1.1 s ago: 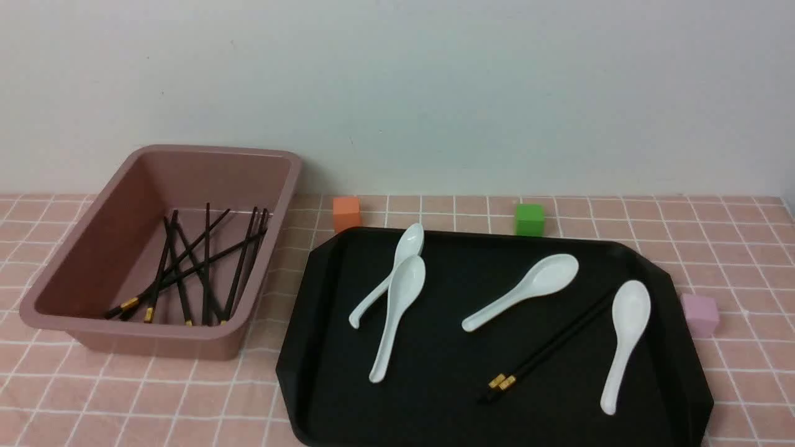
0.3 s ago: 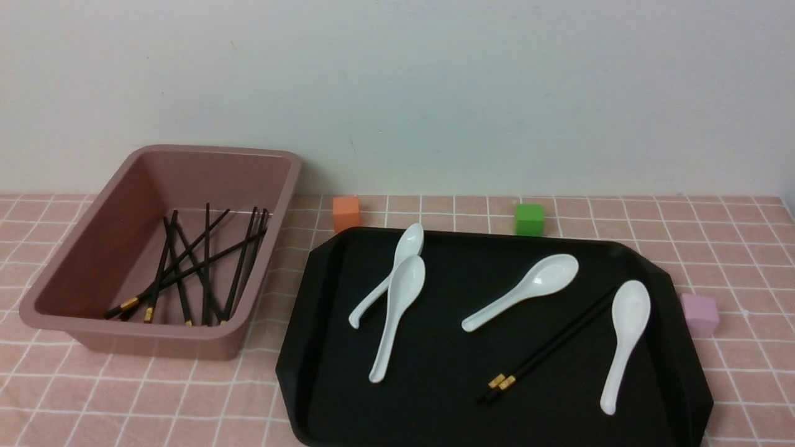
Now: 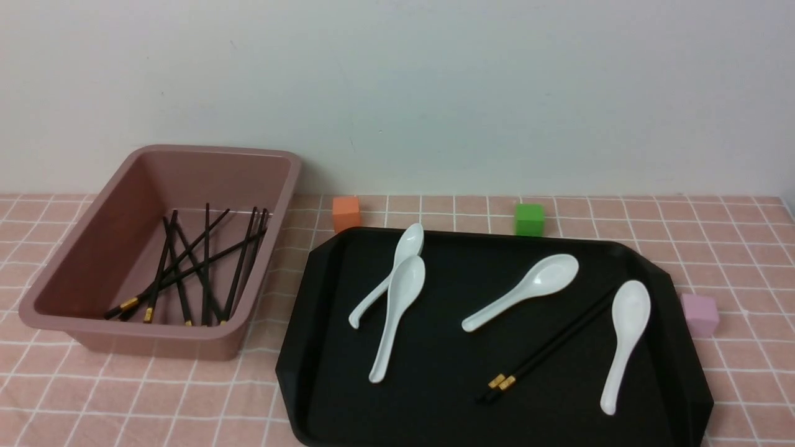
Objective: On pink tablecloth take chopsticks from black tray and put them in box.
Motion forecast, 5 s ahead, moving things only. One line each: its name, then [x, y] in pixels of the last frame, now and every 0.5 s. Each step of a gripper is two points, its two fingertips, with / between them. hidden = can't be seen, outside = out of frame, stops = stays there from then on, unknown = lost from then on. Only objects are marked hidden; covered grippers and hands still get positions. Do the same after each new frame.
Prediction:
black chopsticks with gold bands: [548, 345] [548, 345] [548, 345] [548, 345] [548, 345] [547, 345] [546, 344] [544, 343] [544, 343] [531, 340] [511, 291]
white soup spoon: [523, 289] [523, 289] [523, 289] [523, 289] [523, 289] [523, 289] [523, 289] [523, 289] [523, 287] [465, 281] [455, 283]
robot's right gripper: outside outside outside [591, 407]/[596, 407] [516, 379]/[560, 381] [481, 369]/[534, 378] [486, 370]/[536, 378] [483, 372]/[532, 383] [496, 381]/[532, 387] [521, 402]/[537, 404] [526, 354]/[544, 353]

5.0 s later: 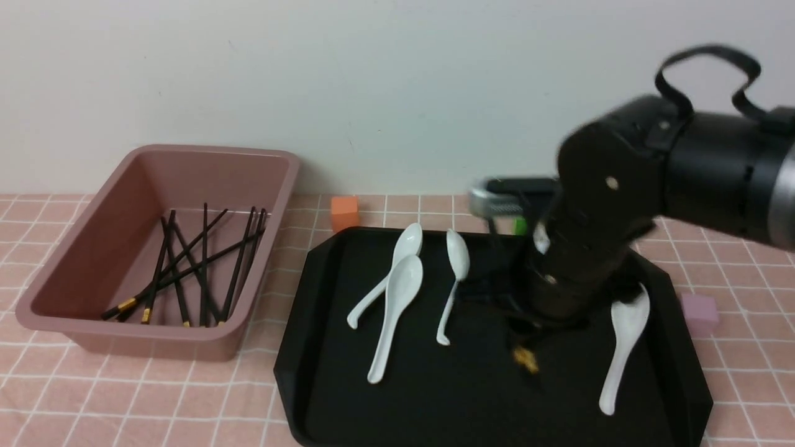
black chopsticks with gold bands: [509, 288] [252, 159] [190, 193] [204, 258] stops
white soup spoon: [455, 283] [483, 290] [472, 286] [468, 284] [471, 285] [462, 284] [463, 284] [471, 285] [478, 287] [458, 283] [477, 287]
robot's right gripper: [509, 342]/[527, 341] [223, 218]/[240, 214] [195, 234]/[230, 224] [231, 45]/[270, 37] [484, 154]/[484, 154] [578, 246]/[578, 246] outside outside stops

